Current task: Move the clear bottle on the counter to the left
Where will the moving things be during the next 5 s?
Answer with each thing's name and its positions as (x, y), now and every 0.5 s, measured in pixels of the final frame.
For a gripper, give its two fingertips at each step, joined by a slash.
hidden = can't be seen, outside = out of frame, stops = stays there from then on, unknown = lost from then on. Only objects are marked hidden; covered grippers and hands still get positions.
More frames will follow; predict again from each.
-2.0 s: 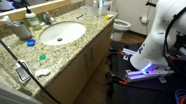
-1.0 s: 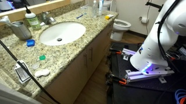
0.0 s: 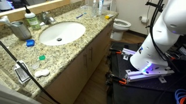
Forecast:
clear plastic bottle: (95, 10) (95, 10) (95, 10) (95, 10) (95, 10) (95, 10) (95, 10) (94, 9) (91, 7) (88, 5) (83, 13)
gripper: outside outside outside outside/(93, 0) (101, 1)/(93, 3) (98, 5)/(90, 8) (99, 4)/(92, 6) (98, 5)/(93, 7) (94, 6)/(89, 7) outside (85, 1)/(80, 4)

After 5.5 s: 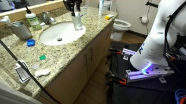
clear plastic bottle: (77, 21) (73, 30) (67, 32) (65, 30) (68, 27) (68, 27) (66, 28) (65, 29) (63, 29) stops
gripper: (78, 11)/(74, 15) (71, 20)/(69, 27) (70, 21)/(67, 28) (60, 14)/(57, 19) (68, 18)/(67, 22) (67, 19)/(67, 23) (64, 20)/(68, 25) (63, 21)/(67, 25) (60, 21)/(66, 26) (58, 22)/(67, 25) (58, 23)/(67, 26)

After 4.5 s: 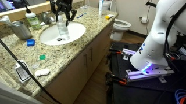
clear plastic bottle: (63, 29) (62, 30) (64, 32) (65, 33) (66, 34) (66, 34) (54, 28) (38, 50) (35, 37) (41, 28) (46, 35)
gripper: (58, 22)/(67, 25) (58, 23)/(66, 26) (56, 26)/(66, 29) (60, 27)/(69, 29) (60, 27)/(69, 29) (60, 27)/(69, 29) (49, 20)/(61, 23) (14, 39)/(38, 42) (21, 36)/(40, 41) (28, 9)/(41, 16) (42, 26)/(53, 31)

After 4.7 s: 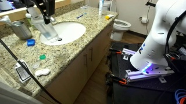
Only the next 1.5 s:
clear plastic bottle: (44, 27) (47, 42) (43, 52) (46, 53)
gripper: (35, 17)/(47, 23) (39, 32)/(49, 37) (35, 43)/(45, 49) (39, 44)/(48, 49)

